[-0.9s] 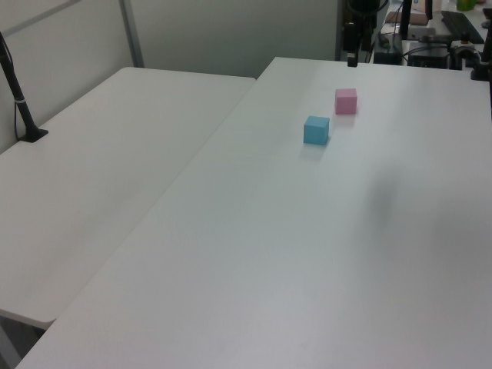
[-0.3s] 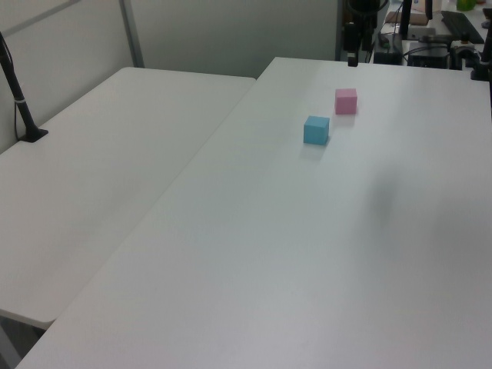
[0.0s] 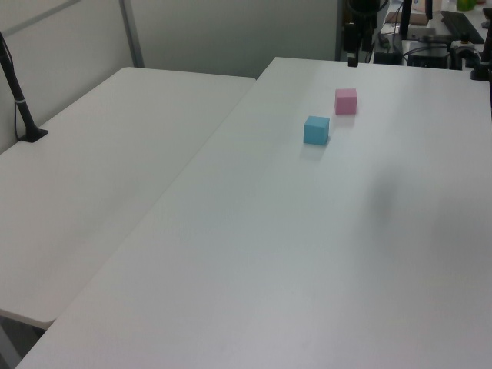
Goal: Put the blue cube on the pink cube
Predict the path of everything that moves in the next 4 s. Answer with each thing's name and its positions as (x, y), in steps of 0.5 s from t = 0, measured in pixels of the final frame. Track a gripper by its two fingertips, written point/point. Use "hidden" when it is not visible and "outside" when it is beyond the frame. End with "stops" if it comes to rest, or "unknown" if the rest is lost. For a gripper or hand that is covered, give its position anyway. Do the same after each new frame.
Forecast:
blue cube: (316, 130) (316, 130) (316, 130) (316, 130) (314, 126) (334, 98) (344, 83) stops
gripper: (366, 52)/(353, 67) (355, 61)/(345, 75) (339, 99)/(329, 114) (328, 119)/(318, 135) (324, 122)/(318, 131) (344, 87)/(340, 96) (353, 75)/(350, 84) (352, 69)/(347, 85) (343, 50)/(338, 66)

